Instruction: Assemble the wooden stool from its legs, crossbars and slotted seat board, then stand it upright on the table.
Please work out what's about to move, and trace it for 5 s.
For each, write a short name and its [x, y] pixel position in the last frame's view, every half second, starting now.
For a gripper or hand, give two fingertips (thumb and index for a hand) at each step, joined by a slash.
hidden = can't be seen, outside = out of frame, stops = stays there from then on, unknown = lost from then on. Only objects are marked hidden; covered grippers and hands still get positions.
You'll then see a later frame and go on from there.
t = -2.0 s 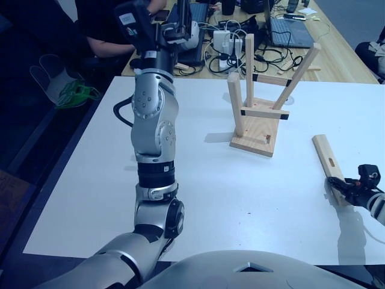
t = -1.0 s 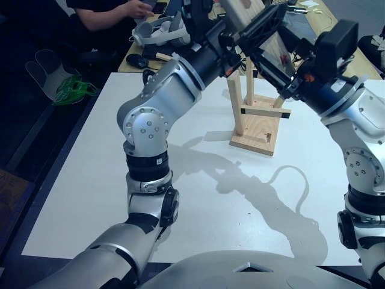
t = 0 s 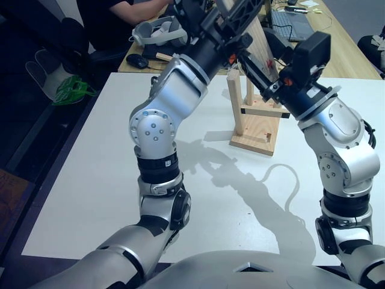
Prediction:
wooden leg with a slot: [251, 29] [192, 12] [211, 65] [233, 84] [241, 67] [285, 30] [339, 94] [318, 119] [328, 122] [324, 122] [323, 119]
left gripper: [254, 0]/[267, 0] [196, 0]/[203, 0] [218, 92]/[221, 106] [231, 112]/[235, 127] [224, 88]/[231, 99] [175, 12]/[212, 13] [180, 61]/[221, 69] [202, 79]/[230, 86] [200, 78]/[230, 83] stops
right gripper: [237, 52]/[263, 29] [263, 60]/[284, 33] [228, 76]/[250, 46] [204, 88]/[240, 68] [221, 61]/[247, 52] [297, 14]/[319, 14] [349, 75]/[364, 74] [330, 102]/[344, 106] [340, 105]/[354, 110] [336, 106]/[349, 110] [332, 104]/[345, 106]

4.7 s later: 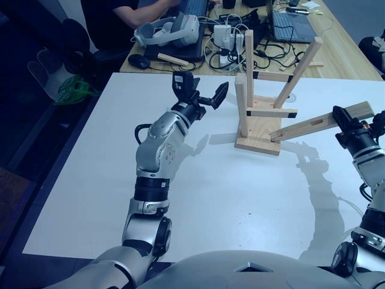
wooden leg with a slot: [322, 123] [324, 117] [326, 111] [326, 109] [324, 108] [325, 108] [325, 109] [329, 103] [330, 107] [331, 111] [336, 112]
wooden stool frame: [267, 103] [271, 104] [275, 104] [274, 106] [272, 107] [272, 107] [274, 107] [275, 102] [276, 104] [276, 105] [281, 107]
right gripper: [334, 107]/[348, 110] [330, 102]/[343, 103] [326, 98]/[339, 95] [324, 96]/[336, 93] [320, 96]/[332, 92] [321, 97]/[333, 93] [318, 107]/[333, 102] [320, 99]/[341, 97] [304, 97]/[316, 95] [288, 95]/[291, 93] [260, 92]/[264, 90]
hand on the left: [179, 1]/[184, 0] [181, 2]/[185, 0] [182, 3]/[186, 0] [182, 4]/[186, 0] [180, 3]/[184, 0] [180, 3]/[183, 0] [181, 5]/[183, 1] [170, 2]/[174, 0] stops

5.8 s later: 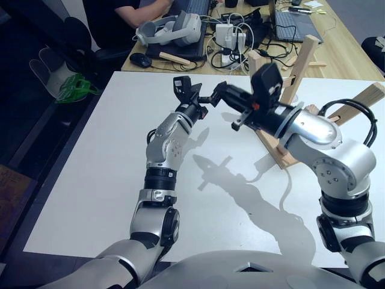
wooden leg with a slot: [345, 113] [350, 107] [347, 102] [324, 97] [312, 96] [300, 94] [290, 93] [290, 93] [291, 93] [292, 94] [291, 96]
wooden stool frame: [289, 110] [297, 112] [301, 115] [287, 114] [280, 115] [273, 116] [268, 117] stops
left gripper: [201, 83]/[226, 81] [201, 83]/[226, 81] [201, 81]/[228, 81] [202, 86]/[228, 87] [200, 110]/[223, 112] [198, 135]/[218, 138] [199, 155]/[214, 158] [211, 157]/[215, 158] [215, 155]/[218, 157] [214, 155]/[217, 156] [212, 151]/[214, 153]
right gripper: [217, 88]/[220, 85] [288, 89]/[292, 87] [294, 109]/[298, 107] [258, 115]/[260, 111] [278, 131]/[279, 128] [298, 147]/[299, 144] [310, 159]/[312, 157] [296, 156]/[297, 153] [295, 156]/[296, 153] [294, 157]/[296, 154] [296, 159]/[297, 156]

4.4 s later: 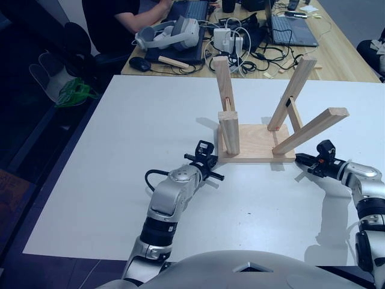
wooden leg with a slot: [292, 94] [291, 96] [291, 98] [290, 99] [285, 103] [279, 107] [276, 109] [271, 116] [268, 124] stops
wooden stool frame: [266, 117] [265, 116] [264, 115] [262, 114] [260, 112] [257, 110] [255, 108] [251, 112] [251, 116] [253, 121] [253, 121]
left gripper: [214, 155]/[217, 157] [212, 152]/[215, 154] [210, 149]/[212, 151] [208, 146]/[210, 148] [206, 140]/[208, 142] [204, 134]/[206, 136] [203, 129]/[205, 132] [202, 126]/[204, 128] [202, 126]/[203, 128] [199, 150]/[200, 152] [207, 161]/[209, 164]
right gripper: [294, 157]/[295, 154] [296, 159]/[297, 156] [297, 160]/[298, 157] [298, 162]/[300, 159] [298, 156]/[299, 153] [297, 150]/[299, 147] [297, 146]/[299, 143] [298, 142]/[300, 140] [299, 141]/[301, 139] [304, 144]/[306, 141] [291, 152]/[293, 149]

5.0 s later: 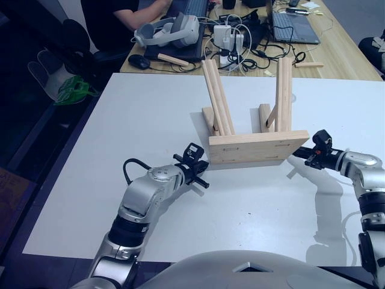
wooden leg with a slot: [266, 126] [267, 126] [267, 127] [267, 128] [268, 130] [269, 128] [268, 126] [267, 123] [265, 120] [268, 119] [271, 118]
wooden stool frame: [253, 121] [254, 121] [254, 121] [254, 122] [254, 122] [253, 117] [256, 106] [259, 94] [262, 81] [259, 81] [256, 80]
left gripper: [207, 161]/[209, 164] [210, 161]/[212, 164] [210, 160]/[212, 163] [209, 160]/[211, 163] [207, 160]/[208, 162] [205, 154]/[207, 156] [204, 137]/[206, 139] [204, 116]/[206, 119] [203, 96]/[206, 98] [200, 92]/[203, 95] [198, 89]/[201, 91]
right gripper: [291, 152]/[293, 149] [288, 159]/[289, 156] [288, 158]/[290, 155] [288, 159]/[290, 156] [290, 159]/[292, 156] [295, 152]/[296, 149] [297, 143]/[299, 140] [300, 133]/[302, 130] [302, 124]/[304, 120] [306, 115]/[308, 111] [309, 105]/[312, 102]

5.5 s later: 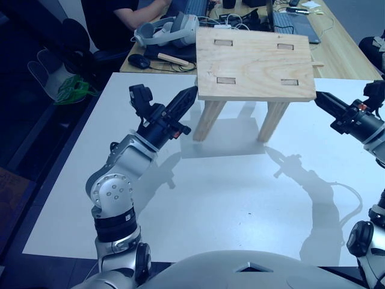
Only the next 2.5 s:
wooden leg with a slot: [274, 116] [276, 123] stops
wooden stool frame: [253, 79] [250, 92] stops
left gripper: [196, 85]/[199, 88] [193, 90]/[196, 92] [165, 104]/[169, 104] [164, 108]/[167, 108] [166, 103]/[170, 103] [164, 91]/[168, 90]
right gripper: [313, 96]/[316, 92] [309, 93]/[312, 89] [306, 121]/[309, 118] [296, 115]/[300, 113] [299, 108]/[302, 106] [297, 99]/[301, 98]
hand on the left: [170, 2]/[174, 0] [170, 2]/[174, 0] [170, 2]/[174, 0] [170, 4]/[174, 3] [169, 11]/[176, 15] [169, 11]/[176, 15]

